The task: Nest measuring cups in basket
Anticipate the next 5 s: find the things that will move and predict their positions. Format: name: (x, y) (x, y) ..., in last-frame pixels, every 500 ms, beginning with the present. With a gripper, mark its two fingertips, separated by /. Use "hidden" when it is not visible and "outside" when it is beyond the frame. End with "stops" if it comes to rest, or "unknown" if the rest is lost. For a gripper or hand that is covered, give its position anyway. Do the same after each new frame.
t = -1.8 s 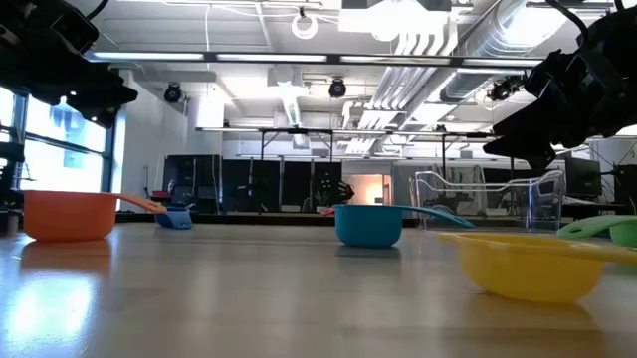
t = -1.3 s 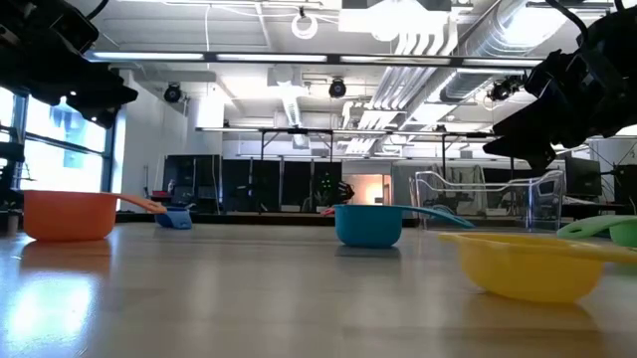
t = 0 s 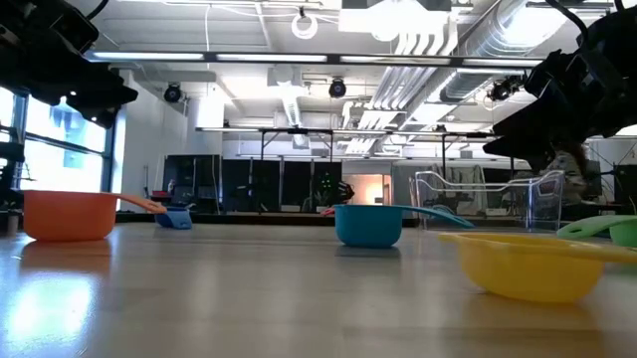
robot's left gripper: (135, 97)/(122, 86) (136, 94)/(123, 83) (139, 81)/(127, 68) (145, 9)/outside (163, 10)/outside outside outside outside outside outside outside

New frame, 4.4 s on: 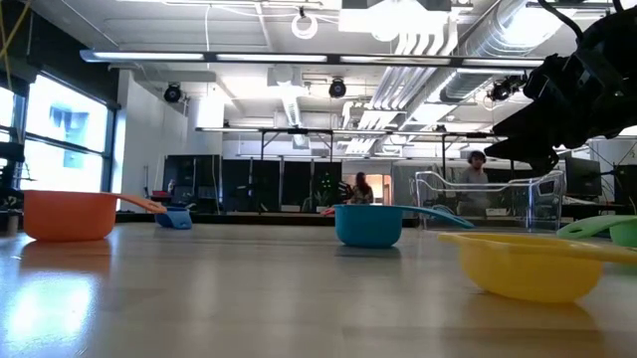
purple measuring cup: hidden hidden hidden hidden hidden hidden hidden (35, 40) (148, 113) (222, 150) (235, 173)
robot's left gripper: outside outside outside outside outside outside outside outside (134, 118)/(134, 118) (216, 140)/(216, 140) (222, 160)/(222, 160)

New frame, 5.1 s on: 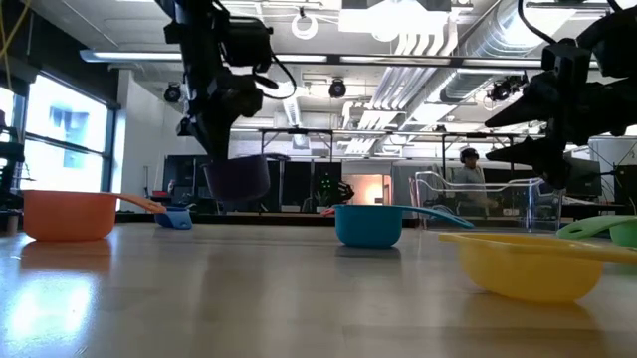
purple measuring cup: (238, 178) (238, 193) (238, 208) (238, 214) stops
robot's left gripper: (222, 167)/(222, 167) (225, 191)/(225, 191) (223, 197)/(224, 197) (222, 196)/(225, 194) (247, 147)/(249, 145) (236, 112)/(238, 111) (224, 99)/(226, 97) stops
robot's right gripper: (483, 131)/(484, 160) (481, 130)/(484, 160) (480, 127)/(483, 157) (477, 127)/(481, 156) (469, 89)/(469, 121) (462, 17)/(460, 49) (410, 21)/(418, 48) (367, 56)/(383, 74) (338, 111)/(355, 125) (336, 146)/(349, 156) (350, 168)/(357, 170)

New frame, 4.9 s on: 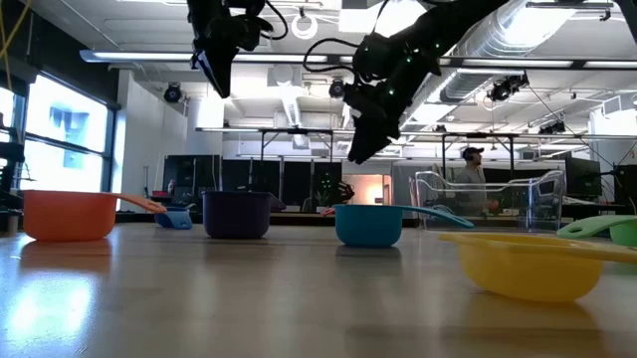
red measuring cup: (365, 218) (365, 218) (365, 218) (365, 218) (366, 215) (362, 180) (360, 133) (358, 110) (363, 109) stops
robot's left gripper: (224, 98)/(226, 97) (224, 98)/(226, 97) (224, 98)/(226, 97) (224, 98)/(226, 97) (224, 98)/(226, 97) (208, 98)/(209, 96) (195, 111)/(195, 110) (189, 145)/(190, 144) (180, 167)/(182, 166) (183, 183)/(185, 183) (184, 195)/(186, 195)
robot's right gripper: (349, 163)/(356, 165) (357, 188)/(359, 186) (364, 211)/(366, 206) (367, 219)/(369, 215) (367, 218)/(367, 218) (351, 180)/(351, 180) (348, 129)/(348, 129) (341, 105)/(342, 105) (349, 108)/(349, 108) stops

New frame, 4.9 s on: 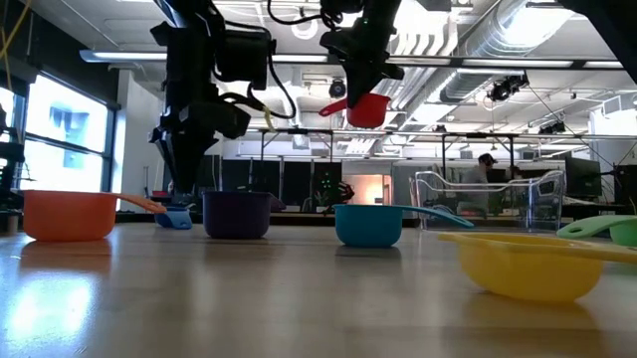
purple measuring cup: (238, 214) (248, 214) (259, 215) (291, 216) stops
red measuring cup: (364, 110) (364, 110) (364, 110) (365, 110) (368, 110) (352, 101) (335, 91) (318, 93) (299, 143) (296, 163) (298, 178)
robot's left gripper: (183, 193)/(186, 193) (184, 212)/(186, 212) (213, 212)/(216, 212) (234, 228)/(238, 227) (218, 188)/(221, 186) (221, 82)/(223, 77) (196, 20)/(196, 15) (179, 17)/(178, 11) stops
robot's right gripper: (350, 108)/(350, 109) (350, 108)/(350, 108) (350, 108)/(350, 108) (351, 108)/(351, 109) (352, 108)/(353, 108) (342, 95)/(343, 95) (318, 66)/(319, 67) (290, 87)/(291, 87) (271, 139)/(271, 140) (274, 153)/(274, 153) (275, 169)/(275, 169)

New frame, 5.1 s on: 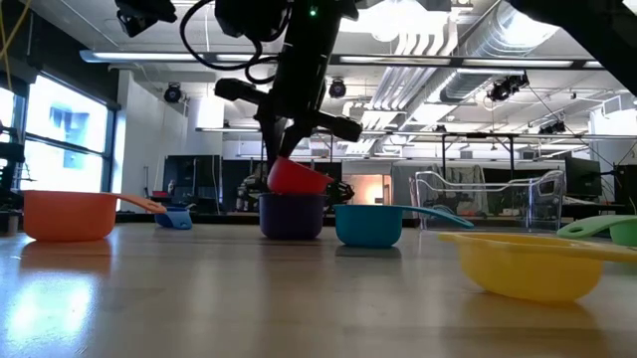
red measuring cup: (299, 181) (296, 206) stops
robot's left gripper: (176, 21)/(175, 15) (175, 21)/(174, 15) (166, 29)/(165, 23) (149, 39)/(148, 34) (149, 43)/(148, 38) (149, 43)/(148, 38) stops
robot's right gripper: (275, 171)/(275, 171) (272, 174)/(281, 177) (263, 157)/(275, 160) (264, 138)/(275, 142) (263, 146)/(275, 150) (269, 160)/(281, 163) (270, 177)/(282, 179) (268, 173)/(280, 175) (261, 135)/(273, 139) (266, 144)/(277, 147) (269, 168)/(280, 170)

